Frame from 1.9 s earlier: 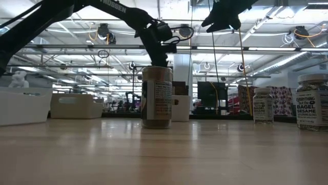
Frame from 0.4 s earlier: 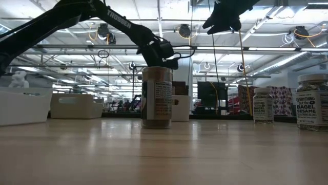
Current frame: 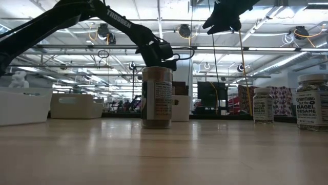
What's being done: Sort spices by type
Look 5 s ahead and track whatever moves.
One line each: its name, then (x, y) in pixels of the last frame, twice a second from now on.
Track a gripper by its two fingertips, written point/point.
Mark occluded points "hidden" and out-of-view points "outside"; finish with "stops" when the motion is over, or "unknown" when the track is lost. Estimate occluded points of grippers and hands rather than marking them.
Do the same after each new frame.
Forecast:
robot's left gripper: (168, 96)/(168, 96) (166, 97)/(166, 97) (166, 95)/(166, 94) (169, 80)/(169, 80) (154, 63)/(154, 60) (163, 46)/(162, 43) (163, 46)/(162, 43) (163, 46)/(162, 43) (164, 45)/(163, 42) (164, 45)/(163, 42) (170, 37)/(169, 33)
robot's right gripper: (203, 28)/(207, 33) (203, 28)/(207, 33) (203, 28)/(207, 33) (203, 28)/(207, 33) (219, 13)/(220, 23) outside/(314, 16) outside outside outside outside outside

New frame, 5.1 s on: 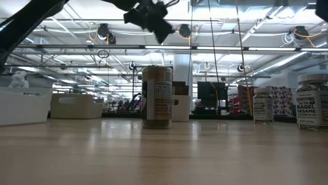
brown spice pouch: hidden hidden hidden (224, 44) (218, 43) (215, 42) (213, 42) (212, 40) (210, 38) (215, 20) (218, 14)
robot's left gripper: (175, 30)/(173, 25) (201, 0)/outside (222, 12)/(219, 5) (225, 17)/(222, 11) (221, 30)/(219, 24) (220, 31)/(218, 26) (219, 30)/(219, 29) (217, 32)/(217, 32) (206, 33)/(206, 33) (214, 4)/(214, 4) (216, 3)/(216, 3)
robot's right gripper: outside (324, 30)/(324, 30) (254, 36)/(254, 36) (226, 45)/(226, 45) (221, 43)/(221, 44) (216, 44)/(216, 44) (217, 43)/(217, 43) (218, 37)/(219, 43) (236, 30)/(239, 38) (226, 14)/(228, 24) (223, 10)/(224, 17)

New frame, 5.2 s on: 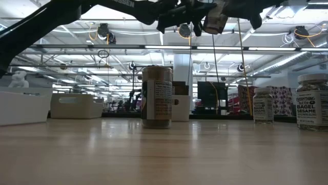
brown spice pouch: (218, 14) (220, 18) (222, 27) (218, 37) (217, 36) (216, 39) (203, 50) (182, 65) (172, 74) (170, 83) hidden
robot's left gripper: (217, 3)/(216, 3) (218, 11)/(216, 4) (219, 19)/(218, 12) (219, 28)/(217, 20) (218, 29)/(217, 24) (217, 26)/(217, 26) (204, 37)/(204, 37) (182, 56)/(182, 56) (173, 66)/(173, 66) (173, 79)/(173, 79) (172, 86)/(172, 86)
robot's right gripper: (222, 12)/(223, 15) (224, 16)/(224, 16) (226, 23)/(226, 23) (221, 32)/(221, 32) (221, 31)/(221, 31) (220, 30)/(221, 33) (228, 24)/(229, 32) (233, 27)/(234, 35) stops

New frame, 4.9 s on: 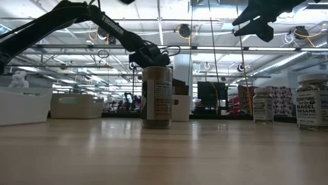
robot's left gripper: (173, 84)/(173, 84) (168, 90)/(168, 90) (167, 92)/(168, 90) (165, 72)/(166, 70) (160, 52)/(159, 48) (147, 48)/(148, 42) (133, 39)/(133, 35) (110, 55)/(109, 50) (148, 39)/(148, 33) (170, 45)/(172, 33) (170, 64)/(177, 53)
robot's right gripper: (232, 26)/(234, 34) (232, 26)/(234, 34) (232, 26)/(234, 34) (230, 22)/(231, 31) (227, 21)/(228, 28) (220, 25)/(218, 31) (222, 18)/(219, 25) (208, 13)/(207, 23) (202, 9)/(202, 21) (218, 27)/(217, 37) (232, 41)/(230, 51)

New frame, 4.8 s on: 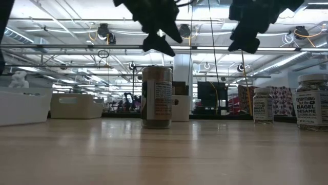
white-lidded seasoning jar: hidden hidden hidden hidden hidden hidden hidden (147, 84) (123, 72) (100, 75) (95, 84)
robot's left gripper: (174, 57)/(181, 44) (164, 80)/(177, 70) (153, 84)/(167, 78) (156, 83)/(171, 76) (154, 88)/(170, 82) (151, 92)/(167, 86) (153, 91)/(165, 87) (145, 78)/(155, 73) (118, 62)/(127, 58) (97, 67)/(106, 66) (91, 79)/(101, 78)

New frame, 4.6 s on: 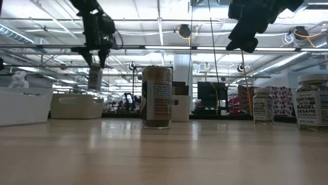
white-lidded seasoning jar: (95, 77) (95, 86) (95, 96) (95, 102) stops
bagel sesame seasoning jar: (314, 102) (314, 102) (314, 102) (314, 102) (314, 102) (314, 102) (314, 102) (314, 102) (314, 102) (298, 102) (278, 102)
robot's left gripper: (93, 70)/(102, 69) (90, 82)/(100, 80) (93, 92)/(102, 91) (91, 95)/(103, 93) (92, 91)/(104, 89) (93, 77)/(105, 75) (120, 64)/(130, 60) (164, 39)/(170, 30) (179, 42)/(184, 32) (181, 39)/(186, 28) (181, 38)/(186, 27)
robot's right gripper: (229, 39)/(227, 48) (229, 39)/(227, 49) (229, 39)/(228, 49) (229, 39)/(228, 49) (229, 39)/(228, 49) (229, 39)/(228, 49) (229, 37)/(228, 47) (271, 23)/(267, 41) outside outside (312, 96)/(304, 99)

